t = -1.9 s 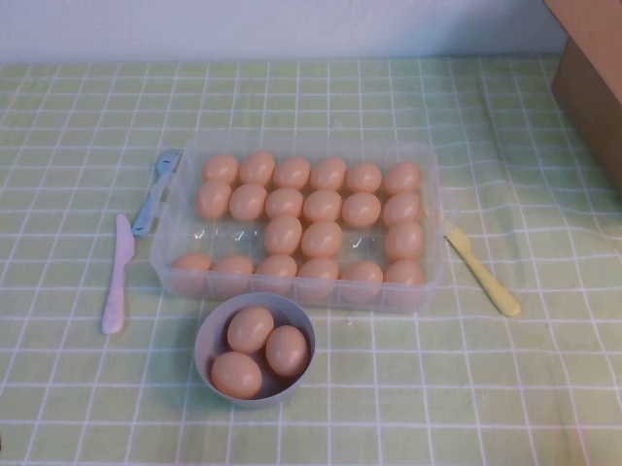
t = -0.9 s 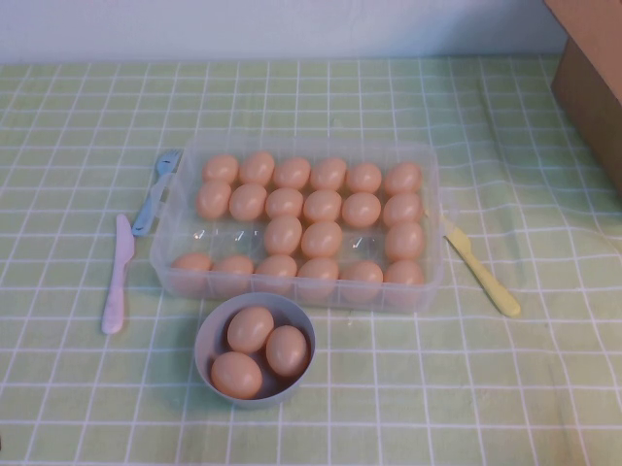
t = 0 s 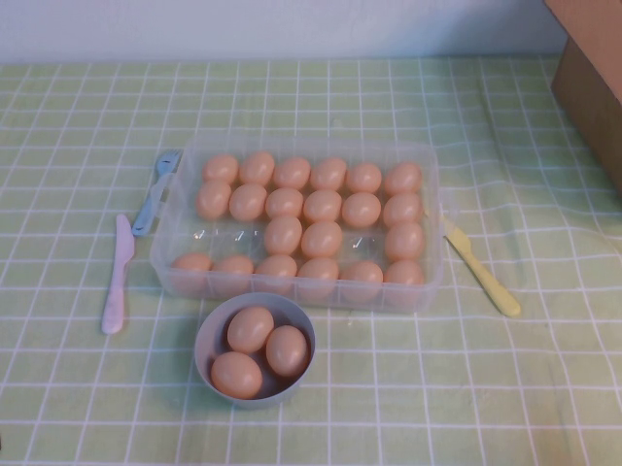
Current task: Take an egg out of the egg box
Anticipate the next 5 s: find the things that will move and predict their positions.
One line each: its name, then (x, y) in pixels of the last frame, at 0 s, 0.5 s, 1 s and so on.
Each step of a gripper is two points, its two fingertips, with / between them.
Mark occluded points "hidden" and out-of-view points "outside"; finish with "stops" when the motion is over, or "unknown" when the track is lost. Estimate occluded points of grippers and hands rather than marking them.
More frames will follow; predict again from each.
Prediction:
robot's right gripper: outside outside outside (586, 315)/(586, 315) (412, 258)/(412, 258) (372, 241)/(392, 231) (375, 235)/(416, 225) (378, 244)/(419, 232) (383, 241)/(423, 227) (382, 247)/(421, 234) (380, 246)/(419, 233)

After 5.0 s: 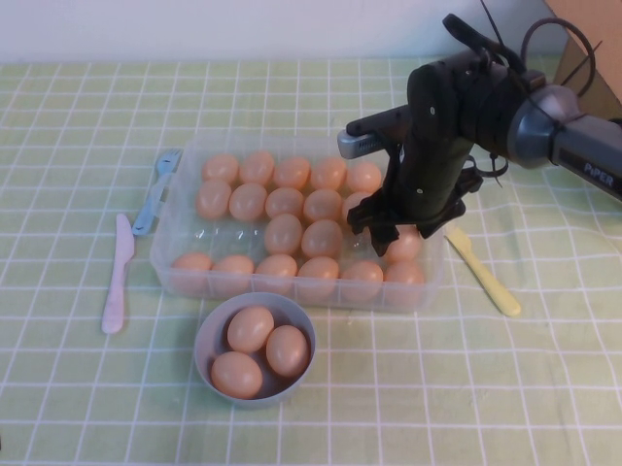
brown egg: (402, 242) (401, 243) (398, 243) (400, 244) (402, 245) hidden hidden hidden (284, 311) stops
robot's right gripper: (380, 246)/(419, 233) (377, 247)/(417, 234) (375, 246)/(416, 232) (375, 252)/(416, 237) (382, 254)/(413, 243) (380, 180)/(416, 168) (279, 273)/(309, 249) (267, 324)/(292, 298) (259, 327)/(288, 296) (252, 291)/(283, 257) (424, 328)/(424, 327)

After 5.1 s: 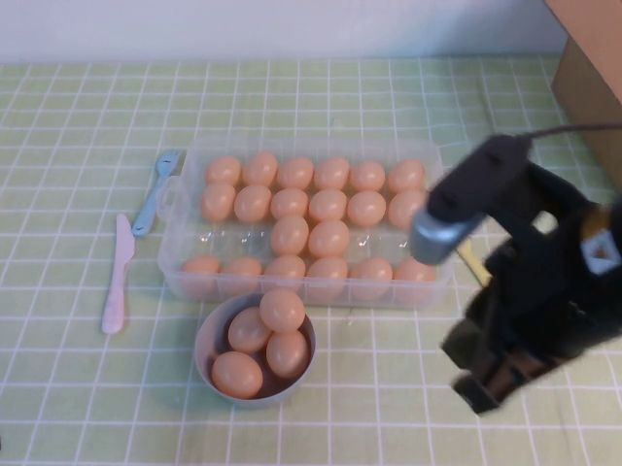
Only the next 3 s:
robot's right gripper: (453, 348)/(453, 347) outside (618, 426)/(618, 426) outside outside stops

